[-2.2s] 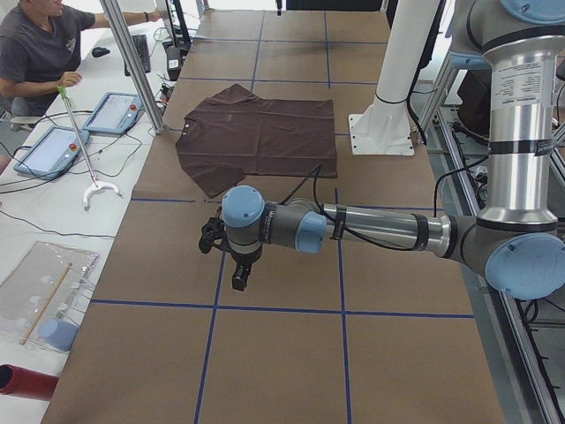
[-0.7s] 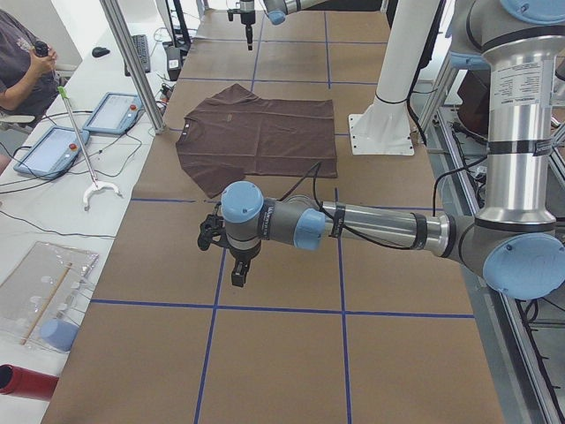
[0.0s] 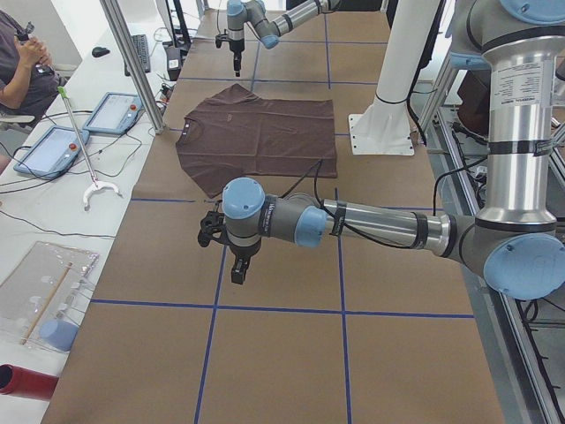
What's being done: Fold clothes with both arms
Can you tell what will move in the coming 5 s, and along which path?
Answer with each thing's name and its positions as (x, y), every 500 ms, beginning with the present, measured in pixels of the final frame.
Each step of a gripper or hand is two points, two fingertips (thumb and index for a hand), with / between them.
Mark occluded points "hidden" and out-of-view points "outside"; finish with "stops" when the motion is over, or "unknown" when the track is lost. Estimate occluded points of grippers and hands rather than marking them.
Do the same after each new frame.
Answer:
water bottle with black cap: (33, 50) (21, 33) (12, 16) hidden hidden hidden hidden (18, 17) (26, 27) (39, 44) (48, 56)
hand on the left: (22, 40)/(41, 42) (44, 76)/(58, 84) (45, 100)/(52, 106) (44, 110)/(49, 115) (44, 110)/(49, 115) (44, 110)/(49, 115) (44, 110)/(49, 115) (44, 110)/(49, 115) (43, 95)/(53, 99) (42, 71)/(59, 75) (43, 61)/(62, 64)
hand on the right: (41, 53)/(47, 58) (28, 31)/(23, 27) (21, 17)/(15, 11) outside outside outside outside (18, 12)/(11, 5) (28, 24)/(25, 21) (44, 43)/(47, 45) (51, 50)/(59, 54)
robot's left gripper: (241, 278)/(251, 249) (240, 277)/(250, 248) (239, 274)/(249, 245) (239, 274)/(249, 245) (239, 272)/(249, 243) (239, 268)/(250, 240) (239, 265)/(250, 237) (238, 237)/(248, 211) (232, 198)/(236, 177) (217, 197)/(219, 180) (214, 201)/(215, 187)
robot's right gripper: (240, 77)/(241, 70) (237, 87)/(240, 79) (237, 88)/(239, 84) (237, 88)/(237, 86) (234, 96)/(234, 95) (229, 103)/(229, 103) (226, 108)/(227, 107) (230, 104)/(233, 98) (238, 83)/(243, 78) (247, 69)/(252, 65) (249, 68)/(253, 64)

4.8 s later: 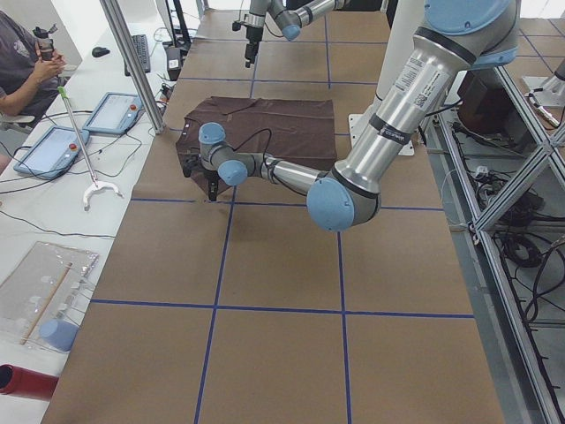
water bottle with black cap: (47, 53) (50, 59) (53, 63) (49, 58) (45, 53) (47, 43) (109, 18) (149, 4) hidden hidden hidden
hand on the left: (41, 58)/(63, 62) (44, 64)/(62, 66) (46, 69)/(62, 70) (43, 65)/(59, 65) (40, 61)/(57, 61) (43, 51)/(61, 52) (69, 55)/(82, 59) (86, 61)/(93, 66) (86, 60)/(93, 66) (80, 67)/(86, 73) (58, 93)/(62, 99)
hand on the right: (53, 53)/(59, 58) (49, 47)/(59, 49) (46, 41)/(58, 41) (47, 46)/(57, 47) (49, 50)/(56, 53) (50, 45)/(59, 45) (104, 18)/(114, 18) (144, 5)/(153, 6) (151, 9)/(159, 11) (156, 11)/(164, 14) outside
robot's left gripper: (214, 201)/(215, 185) (214, 200)/(215, 188) (213, 200)/(214, 190) (212, 192)/(212, 191) (210, 169)/(210, 169) (221, 150)/(221, 150) (219, 149)/(219, 149) (218, 144)/(218, 143) (245, 147)/(244, 133) (256, 147)/(254, 130) (259, 149)/(256, 129)
robot's right gripper: (249, 68)/(253, 64) (249, 68)/(253, 64) (249, 68)/(253, 64) (249, 68)/(253, 64) (249, 68)/(254, 64) (249, 68)/(254, 64) (250, 69)/(255, 65) (251, 73)/(256, 68) (271, 93)/(277, 87) (305, 100)/(313, 94) (327, 101)/(334, 94)

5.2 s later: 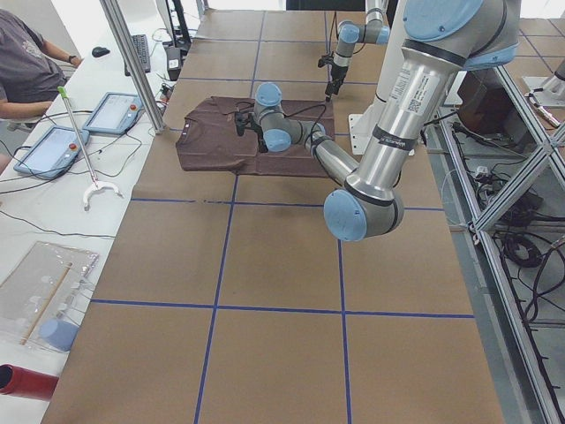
hand on the left: (50, 102)/(53, 109) (43, 111)/(47, 117) stops
robot's left gripper: (261, 150)/(257, 131) (263, 150)/(259, 131) (263, 149)/(259, 129) (263, 146)/(260, 126) (295, 154)/(290, 135) (319, 171)/(313, 156) (329, 177)/(323, 163) (335, 178)/(330, 166) (335, 176)/(332, 170) (335, 178)/(332, 171) (335, 177)/(333, 174)

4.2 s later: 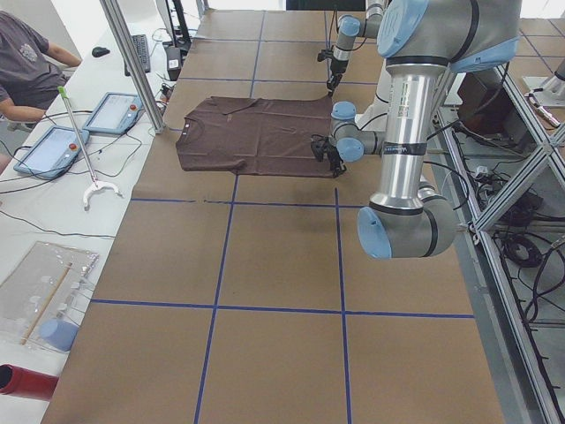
dark brown T-shirt: (258, 137) (258, 137) (258, 137) (258, 137) (258, 137) (258, 137) (258, 137) (258, 137) (261, 136) (271, 130) (262, 130)
robot's left gripper: (335, 177)/(332, 170) (336, 178)/(332, 172) (334, 175)/(334, 175) (336, 170)/(336, 170) (338, 174)/(337, 172) (339, 179)/(335, 171) (338, 180)/(334, 173) (337, 179)/(335, 174) (336, 169)/(336, 169) (342, 155)/(342, 155) (339, 147)/(339, 147)
robot's right gripper: (331, 96)/(331, 96) (331, 96)/(331, 96) (331, 96)/(331, 96) (331, 94)/(331, 94) (331, 93)/(331, 93) (331, 93)/(331, 93) (331, 93)/(331, 93) (331, 93)/(331, 93) (331, 92)/(332, 92) (343, 85)/(343, 85) (335, 80)/(335, 80)

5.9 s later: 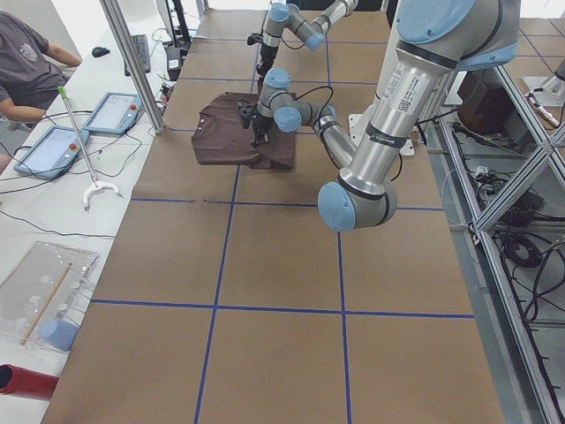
dark brown T-shirt: (246, 130) (243, 130) (239, 129) (237, 129) (236, 129) (236, 129) (236, 129) (236, 129) (236, 129) (253, 123) (284, 111)
robot's left gripper: (256, 145)/(256, 145) (223, 154)/(223, 153) (211, 154)/(211, 154) (205, 154)/(205, 154) (208, 153)/(207, 146) (211, 151)/(209, 141) (209, 150)/(208, 139) (208, 150)/(206, 139) (207, 150)/(206, 140) (207, 151)/(206, 140) (213, 142)/(211, 131)
robot's right gripper: (262, 82)/(262, 82) (235, 78)/(235, 78) (229, 82)/(230, 82) (230, 83)/(230, 83) (228, 85)/(233, 81) (258, 90)/(265, 85) (273, 96)/(280, 91) (277, 100)/(283, 95) (279, 98)/(281, 97) (283, 93)/(283, 93) (314, 80)/(314, 80)

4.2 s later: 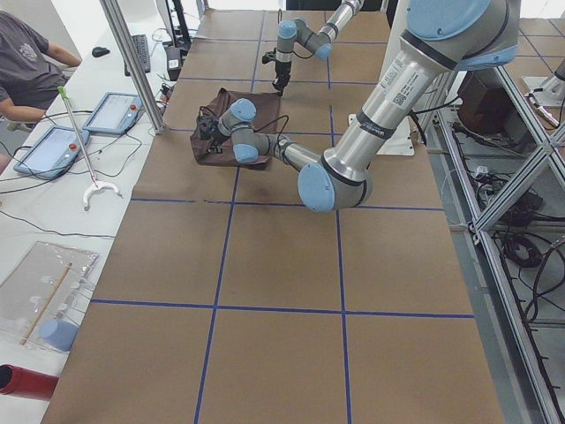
dark brown T-shirt: (236, 129) (267, 118) (298, 106) (311, 106) (312, 106) (311, 107) (309, 107) (297, 113) (285, 120) (273, 126) (263, 130)
robot's left gripper: (207, 151)/(206, 140) (208, 150)/(206, 139) (223, 136)/(221, 125) (243, 132)/(240, 120) (291, 136)/(287, 125) (305, 148)/(300, 138) (305, 150)/(301, 142) (301, 144)/(301, 143) (275, 139)/(275, 139) (220, 135)/(220, 135) (201, 139)/(200, 135)
robot's right gripper: (281, 96)/(281, 96) (290, 88)/(290, 88) (342, 77)/(342, 77) (359, 76)/(361, 72) (320, 66)/(328, 61) (303, 63)/(312, 60) (302, 64)/(311, 61) (302, 64)/(311, 61) (300, 64)/(309, 61) (296, 64)/(305, 61) (285, 75)/(294, 73)

